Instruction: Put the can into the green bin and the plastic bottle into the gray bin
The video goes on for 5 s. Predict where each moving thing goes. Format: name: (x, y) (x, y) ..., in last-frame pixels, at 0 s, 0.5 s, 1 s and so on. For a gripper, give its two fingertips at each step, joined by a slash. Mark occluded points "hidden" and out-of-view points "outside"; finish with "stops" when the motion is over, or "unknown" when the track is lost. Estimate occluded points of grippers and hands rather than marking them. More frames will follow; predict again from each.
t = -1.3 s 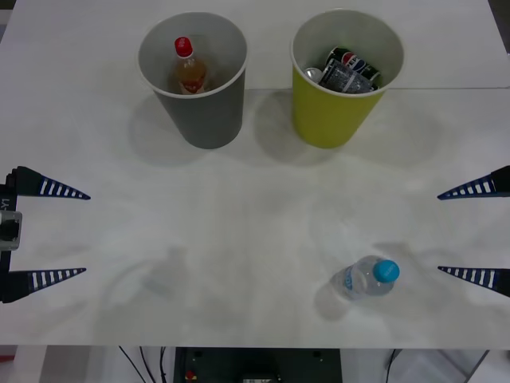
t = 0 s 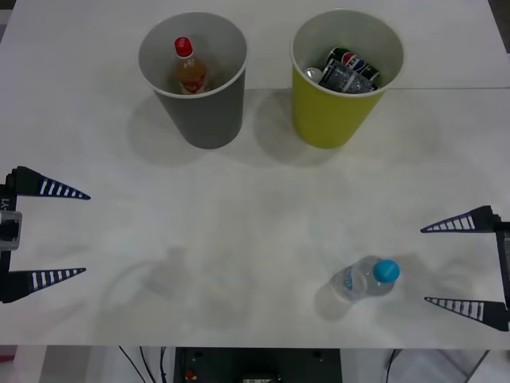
clear plastic bottle with blue cap: (366, 278) (366, 278) (366, 278) (367, 278) (368, 277) (368, 272) (363, 248) (357, 224) (335, 168) (310, 104) (284, 40)
robot's right gripper: (429, 296)/(424, 233) (396, 303)/(396, 244) (366, 308)/(367, 251) (349, 311)/(350, 254) (345, 290)/(345, 273) (347, 282)/(348, 276) (343, 265)/(344, 258) (337, 237)/(340, 231) (335, 196)/(339, 191) (321, 132)/(325, 128) (260, 46)/(265, 43)

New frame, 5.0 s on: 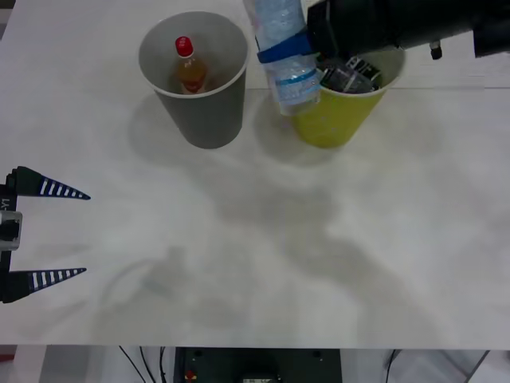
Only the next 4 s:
clear plastic bottle with blue cap: (284, 40) (229, 23) (188, 12) (190, 87) (218, 79) stops
robot's right gripper: (260, 46)/(265, 43) (185, 6)/(191, 3) (162, 1)/outside (149, 12)/outside (228, 50)/(261, 12) (309, 131)/(327, 79) (369, 194)/(373, 134) (407, 238)/(406, 174) (441, 278)/(437, 210)

